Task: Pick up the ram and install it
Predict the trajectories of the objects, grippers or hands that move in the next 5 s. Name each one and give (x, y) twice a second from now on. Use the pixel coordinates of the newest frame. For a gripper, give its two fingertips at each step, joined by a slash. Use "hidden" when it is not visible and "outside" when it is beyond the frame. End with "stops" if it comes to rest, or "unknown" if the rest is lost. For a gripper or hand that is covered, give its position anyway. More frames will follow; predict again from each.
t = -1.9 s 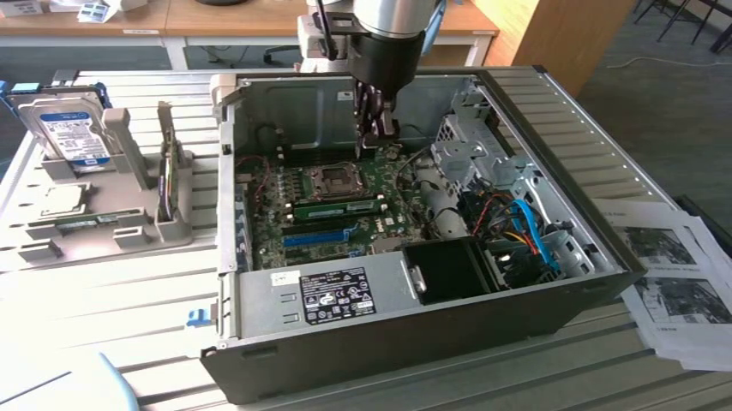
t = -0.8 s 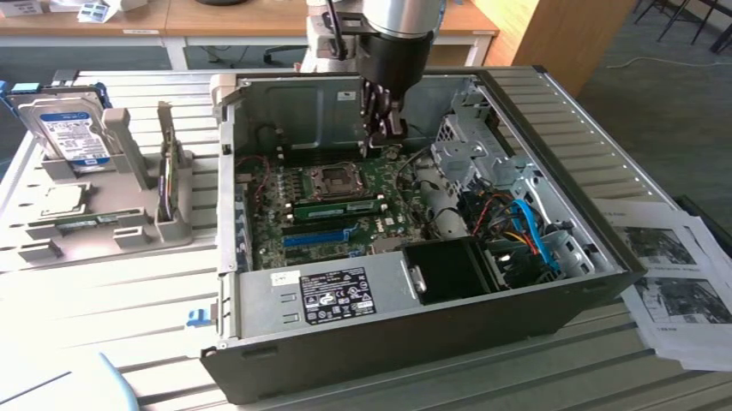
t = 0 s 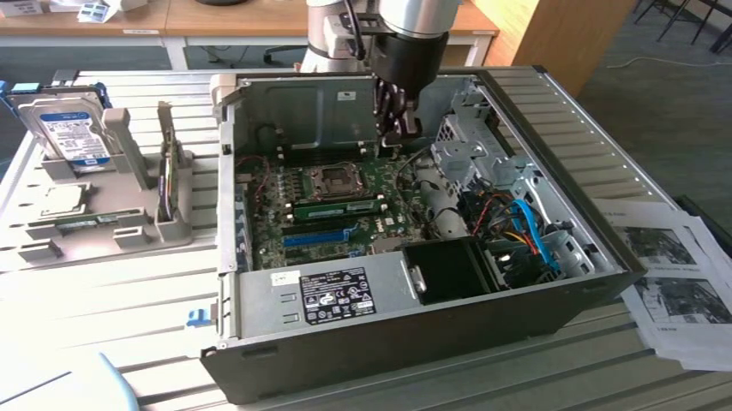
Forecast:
black robot gripper: (376, 159)/(377, 155) (377, 160)/(378, 156) (377, 161)/(378, 158) (377, 162)/(378, 159) (377, 163)/(379, 160) (377, 167)/(378, 163) (376, 171)/(377, 167) (375, 174)/(377, 171) (375, 177)/(376, 174) stops

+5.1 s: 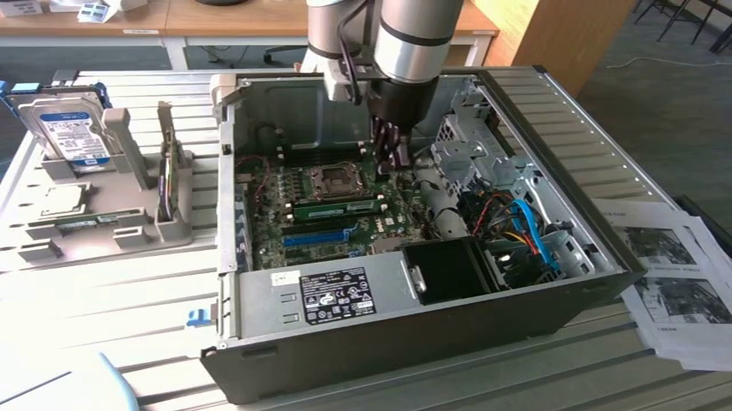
black robot gripper: (374, 183)/(375, 179) (374, 185)/(375, 182) (374, 188)/(375, 184) (374, 191)/(375, 187) (374, 193)/(375, 190) (373, 196)/(374, 192) stops

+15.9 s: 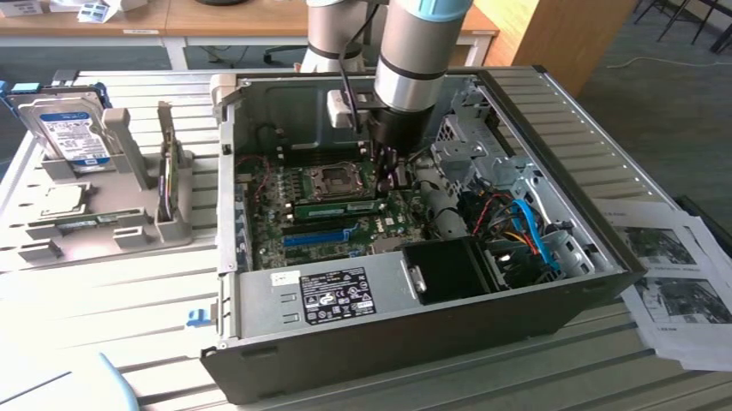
black robot gripper: (374, 200)/(375, 196) (373, 200)/(375, 196) (371, 199)/(372, 195) (365, 198)/(367, 195) (359, 198)/(360, 194) (352, 198)/(353, 195) (344, 199)/(345, 196) (336, 200)/(338, 196) (329, 200)/(330, 197) (322, 201)/(323, 198) (317, 201)/(318, 198)

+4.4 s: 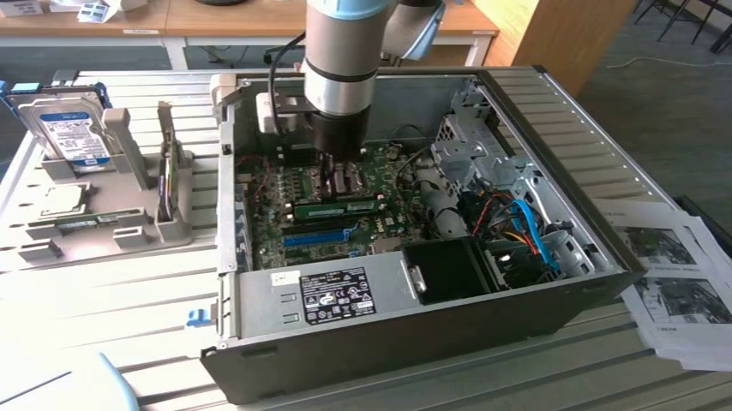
black robot gripper: (323, 201)/(324, 198) (318, 201)/(319, 198) (313, 202)/(315, 198) (309, 202)/(310, 199) stops

